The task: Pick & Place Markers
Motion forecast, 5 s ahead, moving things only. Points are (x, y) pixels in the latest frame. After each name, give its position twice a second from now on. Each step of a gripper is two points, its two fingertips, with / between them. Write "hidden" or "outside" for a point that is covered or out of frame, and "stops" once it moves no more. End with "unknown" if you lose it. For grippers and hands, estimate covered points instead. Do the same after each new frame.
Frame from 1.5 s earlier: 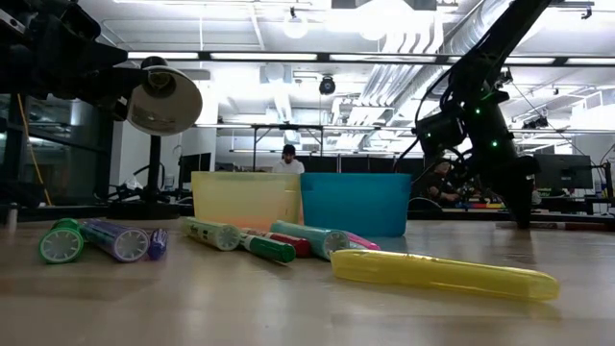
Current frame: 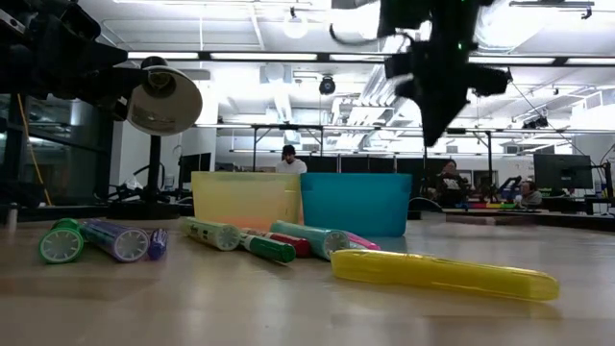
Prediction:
dark red marker: (471, 219) (458, 251) (446, 284) (439, 284) (433, 284) (425, 284) (417, 284) (413, 284) (412, 284) (414, 284) (418, 284)
yellow highlighter: (444, 275) (417, 279) (390, 283) (389, 282) (388, 282) (382, 282) (373, 282) (368, 282) stops
right gripper: (427, 146)/(431, 145) (468, 158)/(481, 153) (510, 170)/(531, 161) (459, 187)/(494, 186) (408, 203)/(456, 211) (386, 222)/(440, 234) (384, 243)/(438, 255) (384, 256)/(438, 268) (398, 258)/(451, 269) (416, 260)/(460, 269) (432, 261)/(458, 268)

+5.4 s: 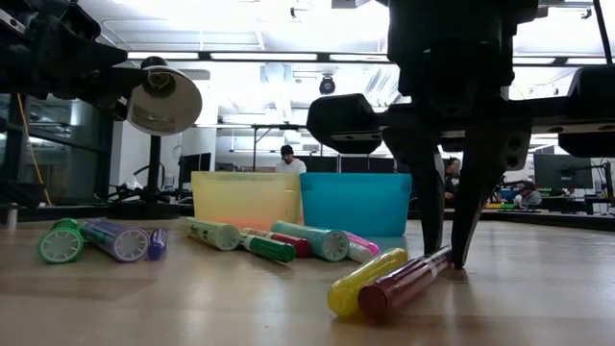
dark red marker: (406, 283) (385, 209) (344, 145) (348, 126) (350, 130) (343, 154) hidden hidden hidden hidden hidden
right gripper: (432, 261)/(457, 268) (413, 194)/(433, 199) (376, 136)/(386, 138) (376, 119)/(382, 119) (372, 126)/(377, 125) (359, 152)/(365, 151) (355, 171)/(364, 171) (354, 175)/(366, 175) (370, 151)/(380, 153) (368, 169)/(396, 173) (361, 199)/(411, 205)

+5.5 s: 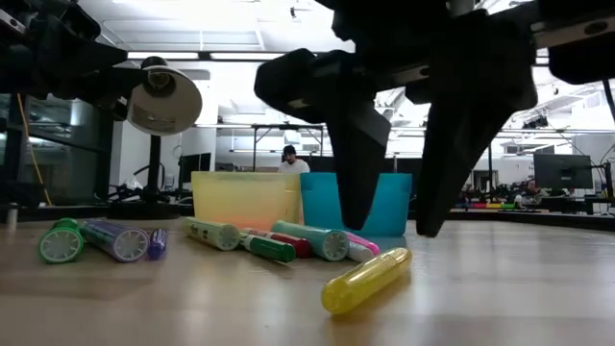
yellow highlighter: (366, 281) (364, 279) (359, 278) (350, 278) (328, 225) (292, 153) (267, 139) (253, 159) (247, 169) hidden hidden
right gripper: (354, 229)/(427, 236) (367, 254)/(440, 267) (378, 271)/(440, 285) (386, 275)/(419, 283) (366, 224)/(391, 231) (323, 156)/(338, 160) (293, 144)/(301, 146) (276, 165)/(280, 167) (270, 174)/(273, 176) (268, 175)/(273, 177) (267, 160)/(271, 161)

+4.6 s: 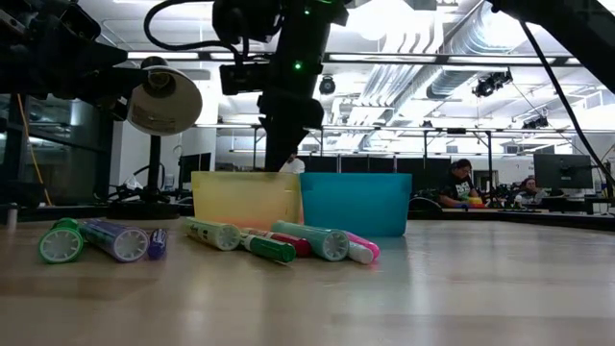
pink highlighter: (353, 243) (353, 243) (353, 243) (353, 243) (353, 243) (349, 243) (342, 243) (332, 243) stops
thick teal marker: (311, 240) (311, 240) (311, 240) (311, 240) (311, 240) (307, 240) (303, 240) (292, 240) stops
white marker: (346, 247) (346, 247) (346, 247) (346, 247) (346, 247) (341, 247) (335, 247) (322, 247) stops
red-capped marker: (275, 241) (275, 241) (275, 241) (275, 241) (275, 241) (273, 241) (271, 241) (262, 241) stops
right gripper: (268, 175)/(273, 177) (266, 156)/(270, 158) (301, 156)/(310, 157) (325, 158)/(341, 157) (338, 210)/(369, 203) (346, 235)/(375, 226) (339, 235)/(369, 227) (330, 232)/(363, 225) (322, 231)/(356, 224) (316, 230)/(350, 224) (316, 231)/(350, 224)

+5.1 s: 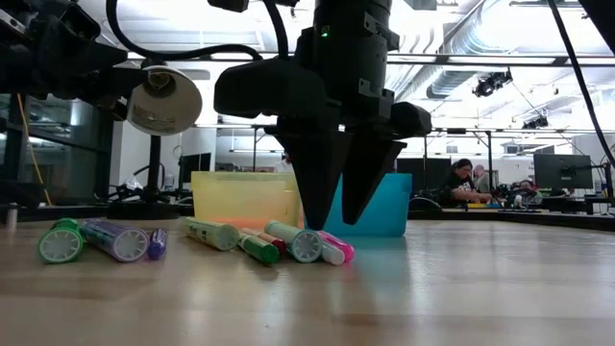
pink highlighter: (331, 243) (335, 243) (353, 245) (372, 245) (383, 243) (381, 243) (383, 243) (383, 242) (383, 242) (370, 217) (329, 165)
thick teal marker: (293, 240) (293, 240) (302, 240) stops
white marker: (323, 247) (323, 247) (331, 248) stops
red-capped marker: (263, 241) (263, 241) (274, 241) (281, 241) stops
right gripper: (316, 231)/(350, 224) (321, 239)/(354, 232) (338, 245)/(370, 237) (348, 249)/(379, 240) (349, 250)/(378, 241) (352, 251)/(379, 242) (356, 251)/(378, 243) (360, 251)/(377, 244) (364, 251)/(375, 245) (355, 225)/(363, 220) (319, 170)/(325, 166)

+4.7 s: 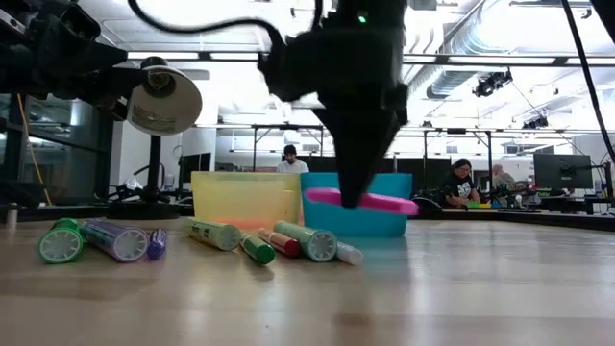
pink highlighter: (362, 201) (307, 141) (269, 134) (254, 162) hidden hidden hidden hidden hidden hidden hidden
right gripper: (349, 208)/(357, 203) (299, 145)/(305, 141) (261, 138)/(267, 135) (246, 167)/(252, 163) (244, 191)/(250, 187) (243, 192)/(253, 187) (245, 176)/(260, 169) (264, 169)/(283, 162) (284, 184)/(307, 179) (299, 204)/(324, 200) (310, 225)/(338, 221)

